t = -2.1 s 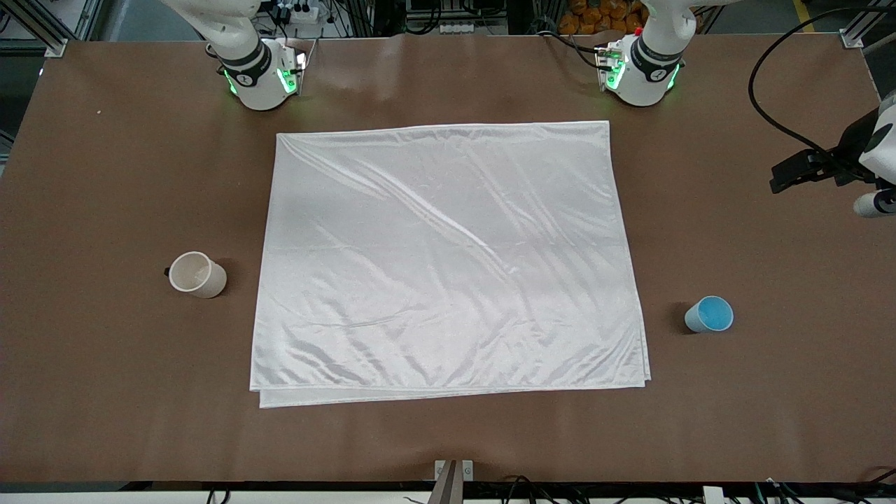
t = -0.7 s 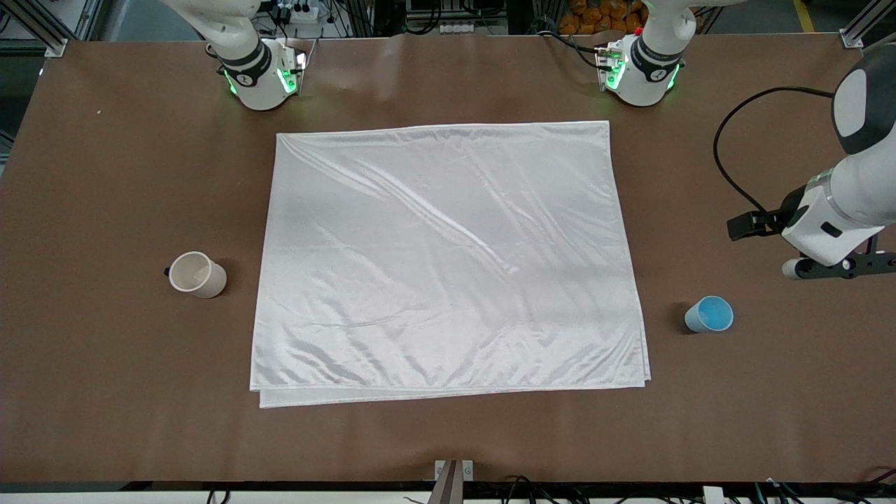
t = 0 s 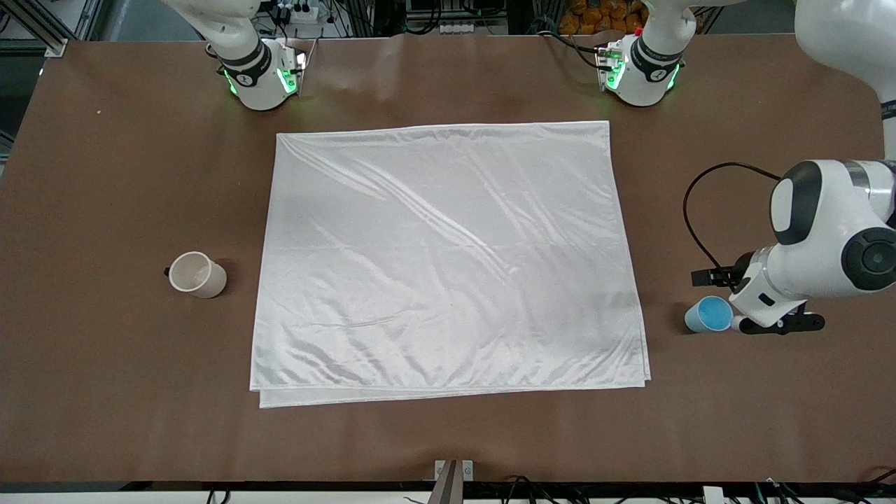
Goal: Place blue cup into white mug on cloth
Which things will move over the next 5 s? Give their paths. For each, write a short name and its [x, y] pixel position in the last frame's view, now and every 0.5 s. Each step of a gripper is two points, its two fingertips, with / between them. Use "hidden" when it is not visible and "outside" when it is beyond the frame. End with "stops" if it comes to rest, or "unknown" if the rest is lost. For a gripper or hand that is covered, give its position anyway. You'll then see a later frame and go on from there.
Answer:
blue cup: [710, 315] [710, 315] [710, 315] [710, 315] [710, 315] [710, 315] [713, 316] [722, 319] [732, 322] [740, 323] [740, 317]
robot's left gripper: [698, 281]/[745, 277] [690, 298]/[734, 294] [682, 311]/[723, 308] [681, 314]/[719, 313] [697, 313]/[705, 313] [700, 313]/[702, 313] [701, 314]/[703, 314] [710, 320]/[712, 320] [721, 322]/[723, 322] [729, 323]/[730, 323] [732, 309]/[734, 309]
robot's right gripper: outside outside [8, 200]/[45, 222] [55, 213]/[76, 243] [92, 224]/[101, 259] [119, 233]/[121, 268] [140, 241]/[139, 275] [158, 250]/[156, 284] [173, 258]/[172, 288] [175, 271]/[175, 278] [177, 273]/[177, 280]

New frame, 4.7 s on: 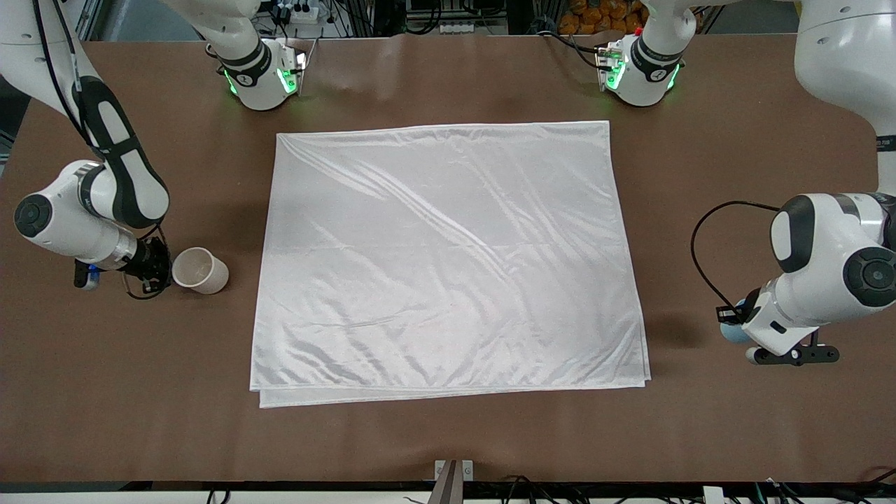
white mug: [200, 270] [198, 270] [215, 269] [287, 256] [377, 236] [427, 234] [445, 237] stops
blue cup: [742, 322] [739, 313] [733, 307] [714, 304] [689, 301] hidden hidden hidden hidden hidden hidden
robot's left gripper: [731, 321]/[733, 321] [734, 308]/[736, 307] [720, 304]/[722, 304] [718, 304]/[719, 303] [678, 300]/[680, 300] [661, 297]/[663, 296] [627, 284]/[629, 284] [591, 270]/[593, 269] [555, 257]/[557, 256] [511, 238]/[513, 237] [470, 223]/[472, 223]
robot's right gripper: [176, 272]/[176, 279] [174, 274]/[174, 281] [179, 276]/[180, 284] [256, 269]/[258, 276] [351, 246]/[354, 253] [406, 249]/[409, 256] [418, 248]/[422, 254] [417, 246]/[423, 256] [399, 236]/[416, 268] [336, 236]/[355, 272] [242, 223]/[266, 259]

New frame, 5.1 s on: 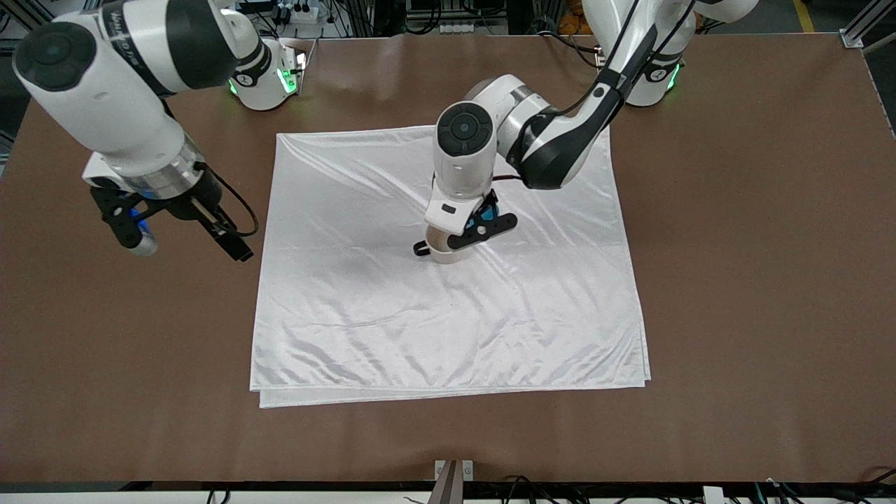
robot's left gripper: [462, 221]/[463, 221] [443, 213]/[444, 212] [431, 217]/[432, 217] [433, 220]/[435, 220] [435, 226]/[437, 225] [432, 234]/[447, 228] [424, 239]/[461, 226] [485, 276]/[525, 262] [591, 306]/[636, 297] [679, 312]/[725, 307] [742, 306]/[793, 307]
robot's right gripper: [220, 220]/[246, 256] [120, 215]/[151, 246] [57, 215]/[98, 237] [40, 214]/[85, 233] [43, 214]/[87, 232] [28, 215]/[76, 229] [21, 216]/[72, 229] outside/[50, 220] [3, 201]/[62, 209] [11, 200]/[69, 208] [21, 205]/[78, 213]

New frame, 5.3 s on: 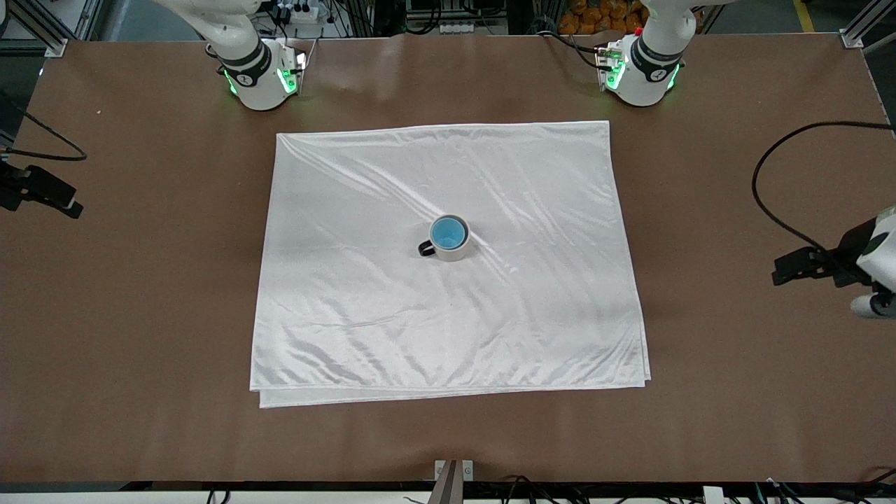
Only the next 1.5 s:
robot's left gripper: [776, 281]/[832, 282] [771, 200]/[830, 202] [764, 191]/[821, 193] [768, 191]/[825, 192]

